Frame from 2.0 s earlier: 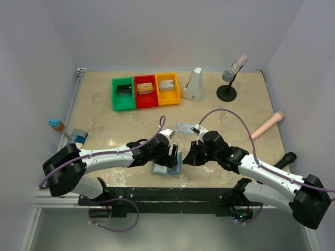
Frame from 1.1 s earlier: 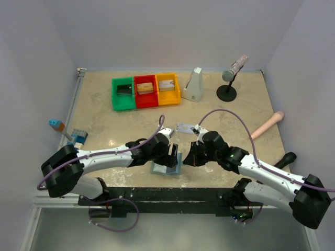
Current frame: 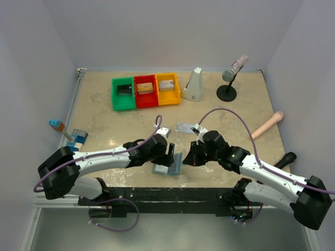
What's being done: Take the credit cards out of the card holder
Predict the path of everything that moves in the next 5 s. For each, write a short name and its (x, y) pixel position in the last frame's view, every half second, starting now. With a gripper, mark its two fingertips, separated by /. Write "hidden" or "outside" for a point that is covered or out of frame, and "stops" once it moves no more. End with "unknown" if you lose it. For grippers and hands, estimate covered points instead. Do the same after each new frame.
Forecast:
light blue card holder: (168, 164) (168, 164) (169, 163) (170, 163) (170, 163) (170, 163) (170, 163) (171, 163) (177, 164) stops
robot's left gripper: (160, 157)/(173, 161) (162, 157)/(175, 161) (163, 159)/(176, 163) (164, 159)/(177, 163) (165, 159)/(178, 163) (165, 158)/(178, 162) (161, 156)/(175, 160) (163, 154)/(176, 160) (159, 155)/(173, 159) (160, 153)/(172, 157) (170, 156)/(179, 159)
robot's right gripper: (184, 162)/(184, 162) (184, 162)/(184, 162) (183, 161)/(183, 161) (183, 161)/(183, 161) (183, 161)/(183, 161) (183, 161)/(183, 161) (183, 161)/(183, 161) (185, 162)/(185, 162) (192, 167)/(200, 166) (185, 163)/(189, 162) (178, 165)/(181, 165)

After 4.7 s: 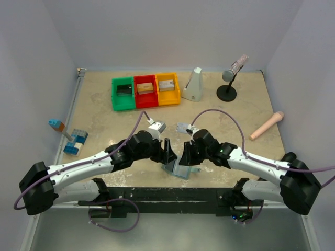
robot's left gripper: (166, 153)/(177, 157) (168, 158)/(175, 160) (161, 162)/(167, 163) (162, 162)/(166, 162) stops
robot's right gripper: (180, 163)/(182, 163) (176, 164)/(179, 164) (172, 163)/(176, 163) stops

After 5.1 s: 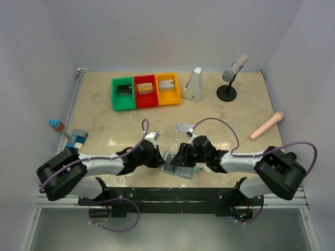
black credit card: (170, 163) (171, 162) (170, 161) (171, 161) (171, 161) (172, 161) (173, 161) (175, 161) (178, 159) (180, 158) (185, 157)
robot's right gripper: (170, 163)/(175, 164) (170, 161)/(175, 163) (169, 160)/(174, 161) (167, 159)/(171, 160) (166, 161)/(170, 162) (167, 161)/(171, 162) (168, 162)/(172, 162) (172, 161)/(174, 162) (176, 161)/(177, 161) (180, 159)/(180, 159) (185, 158)/(185, 158)

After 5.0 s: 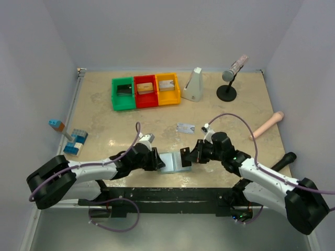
black credit card: (185, 157) (183, 158) (180, 162) (177, 166) (177, 167) (176, 167) (163, 149) (151, 133) (152, 126) stops
robot's left gripper: (160, 164)/(165, 164) (160, 155)/(168, 157) (163, 158)/(167, 163) (166, 159)/(168, 163) (167, 161)/(168, 163) (168, 163)/(168, 163) (156, 148)/(156, 148) (145, 132)/(145, 132) (146, 125)/(146, 125) (146, 124)/(146, 124) (144, 130)/(145, 128)
robot's right gripper: (185, 158)/(185, 158) (185, 156)/(185, 156) (180, 163)/(180, 163) (177, 168)/(177, 168) (176, 169)/(176, 169) (176, 170)/(176, 169) (181, 163)/(189, 157) (195, 165)/(205, 158) (195, 167)/(205, 161) stops

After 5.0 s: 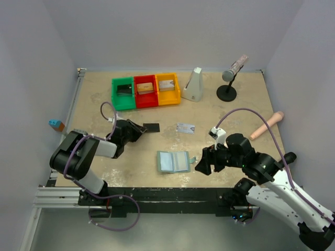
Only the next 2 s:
robot's left gripper: (143, 130)/(145, 128) (139, 132)/(143, 128) (152, 145)/(156, 144) (158, 162)/(162, 162) (148, 159)/(156, 158)
robot's right gripper: (195, 168)/(205, 162) (195, 168)/(205, 162) (192, 169)/(204, 165) (188, 163)/(200, 162) (189, 160)/(201, 158)

